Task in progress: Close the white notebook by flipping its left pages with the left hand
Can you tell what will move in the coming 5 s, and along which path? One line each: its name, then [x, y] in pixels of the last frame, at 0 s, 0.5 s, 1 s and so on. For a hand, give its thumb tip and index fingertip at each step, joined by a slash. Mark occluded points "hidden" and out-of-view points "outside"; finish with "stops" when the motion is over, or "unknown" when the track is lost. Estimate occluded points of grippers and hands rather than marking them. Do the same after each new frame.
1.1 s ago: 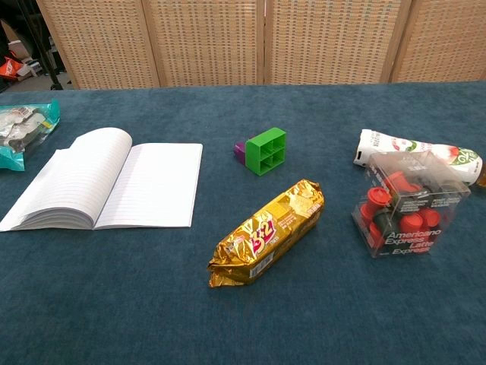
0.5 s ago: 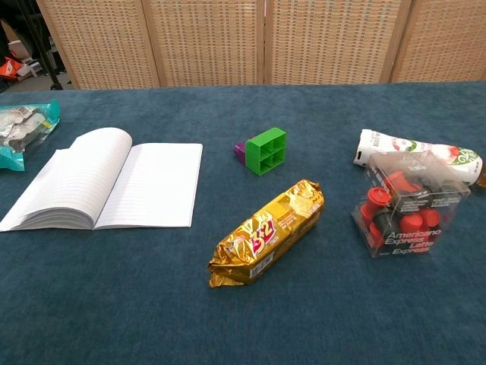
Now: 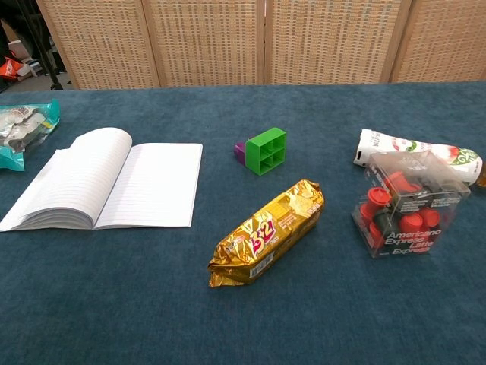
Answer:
white lined notebook: [109, 182] [109, 182] [109, 182] [109, 182] [109, 182] [109, 182] [109, 182] [109, 182] [114, 177] [122, 163] [125, 154]
left robot hand: outside outside outside [4, 214]/[38, 124] [23, 225]/[70, 135] [27, 230]/[74, 144] [36, 233]/[81, 150] [41, 231]/[86, 151] [46, 222]/[87, 149] [58, 194]/[93, 128] [67, 168]/[96, 93]

